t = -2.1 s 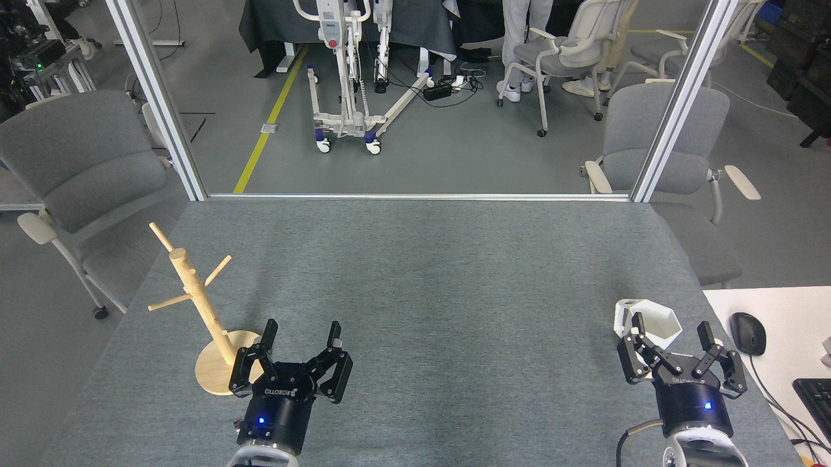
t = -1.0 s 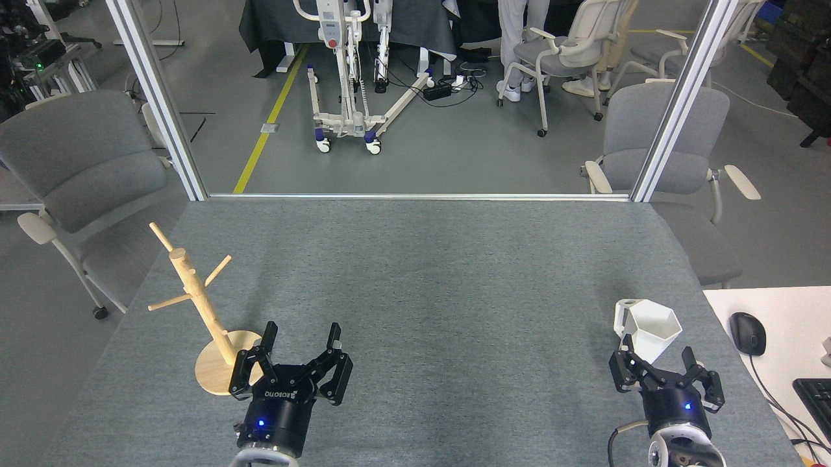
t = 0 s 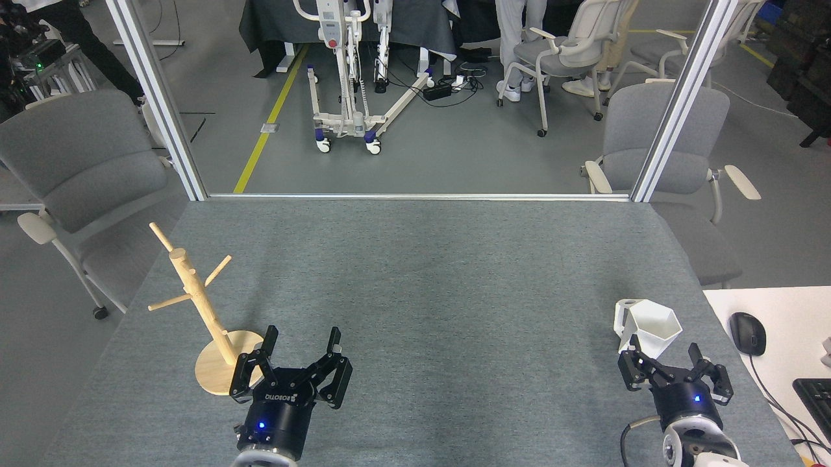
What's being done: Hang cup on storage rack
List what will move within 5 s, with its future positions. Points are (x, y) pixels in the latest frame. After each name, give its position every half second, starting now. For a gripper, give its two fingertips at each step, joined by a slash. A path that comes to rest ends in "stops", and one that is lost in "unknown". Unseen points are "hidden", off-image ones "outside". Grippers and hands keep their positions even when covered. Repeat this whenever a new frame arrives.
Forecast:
robot's right gripper: (693, 348)/(638, 341) (695, 344)/(641, 337) (690, 339)/(637, 331) (686, 332)/(634, 326) (688, 327)/(637, 320) (681, 325)/(630, 319) (671, 324)/(621, 320) (674, 321)/(624, 317) (675, 321)/(624, 318) (672, 321)/(624, 318) (643, 315)/(637, 315)

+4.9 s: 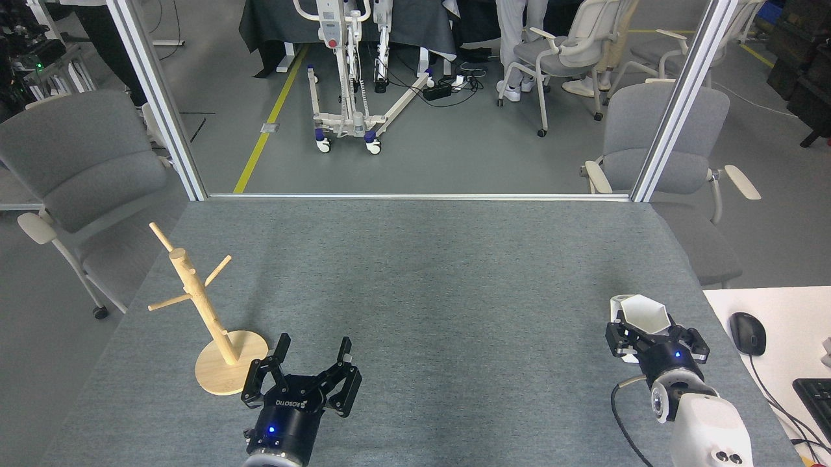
white hexagonal cup: (639, 326) (636, 320) (668, 253) (609, 203) (537, 212) (484, 230) (456, 243) (436, 256) (428, 267) (421, 271) (416, 272)
robot's left gripper: (291, 334)/(347, 337) (291, 332)/(346, 336) (296, 329)/(352, 335) (329, 321)/(385, 342) (397, 287)/(452, 321) (438, 278)/(488, 318) (432, 264)/(480, 301) (422, 253)/(469, 288) (444, 264)/(451, 269) (438, 270)/(438, 270) (432, 272)/(432, 272)
robot's right gripper: (648, 316)/(637, 315) (641, 307)/(641, 307) (682, 235)/(682, 235) (616, 185)/(616, 185) (543, 199)/(543, 199) (488, 220)/(488, 220) (460, 233)/(460, 233) (439, 249)/(439, 249) (429, 266)/(429, 266) (428, 273)/(418, 272) (451, 274)/(396, 272)

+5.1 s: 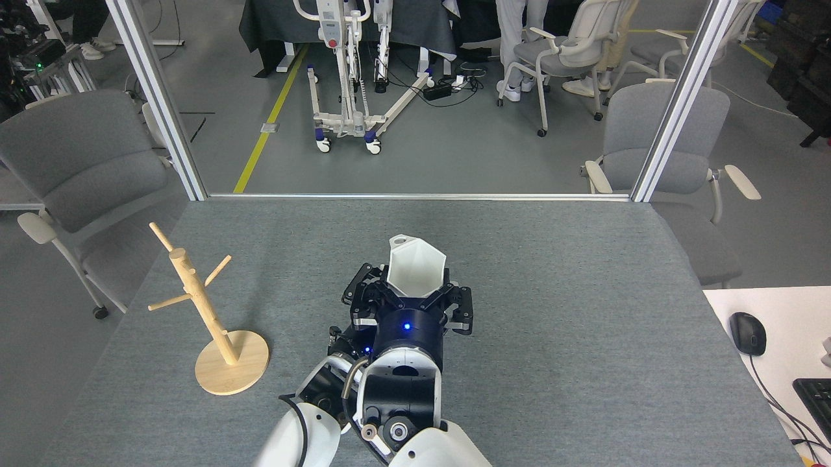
white hexagonal cup: (415, 272) (419, 275) (412, 283) (363, 334) (281, 384) (201, 369) (175, 352) (168, 341) (172, 340) (165, 343) (146, 338)
robot's left gripper: (432, 273)/(432, 273) (430, 276)/(430, 276) (427, 282)/(427, 282) (385, 322)/(385, 322) (307, 380)/(307, 380) (212, 357)/(212, 357) (197, 339)/(197, 339) (189, 328)/(189, 328) (197, 325)/(197, 325) (189, 331)/(189, 331) (169, 326)/(169, 326)
robot's right gripper: (451, 275)/(395, 273) (459, 262)/(395, 258) (475, 226)/(408, 219) (671, 212)/(611, 191) (732, 334)/(667, 320) (702, 354)/(639, 345) (684, 346)/(623, 337) (670, 329)/(612, 321) (664, 317)/(608, 309) stops

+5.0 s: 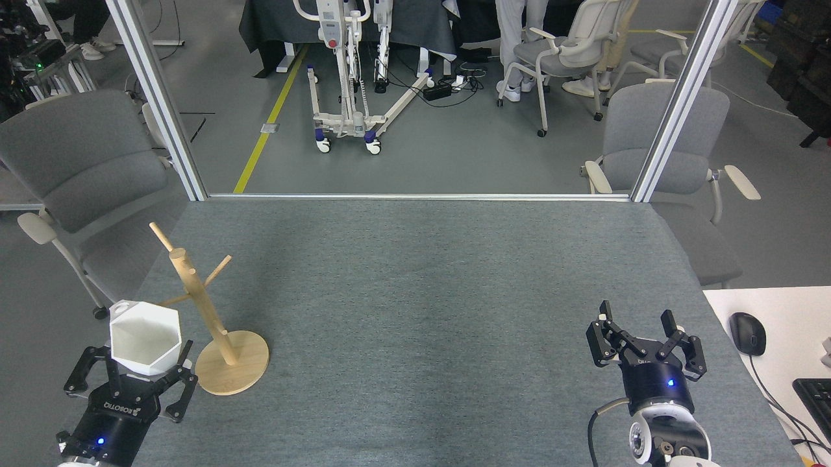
white hexagonal cup: (145, 339) (154, 332) (166, 327) (171, 324) (173, 323) (182, 331) (187, 331) (192, 331) (182, 335) stops
robot's left gripper: (168, 326)/(168, 326) (180, 321)/(180, 321) (190, 318)/(190, 318) (181, 311)/(207, 323) (165, 309)/(218, 332) (167, 312)/(220, 336) (181, 330)/(232, 350) (211, 359)/(259, 379) (296, 363)/(341, 382) (351, 282)/(401, 298) (347, 284)/(397, 294)
robot's right gripper: (665, 315)/(609, 307) (664, 320)/(607, 312) (662, 321)/(607, 312) (663, 323)/(607, 314) (663, 323)/(607, 314) (663, 323)/(608, 314) (661, 325)/(606, 315) (662, 324)/(606, 315) (663, 321)/(608, 312) (673, 306)/(616, 298) (676, 299)/(618, 291)

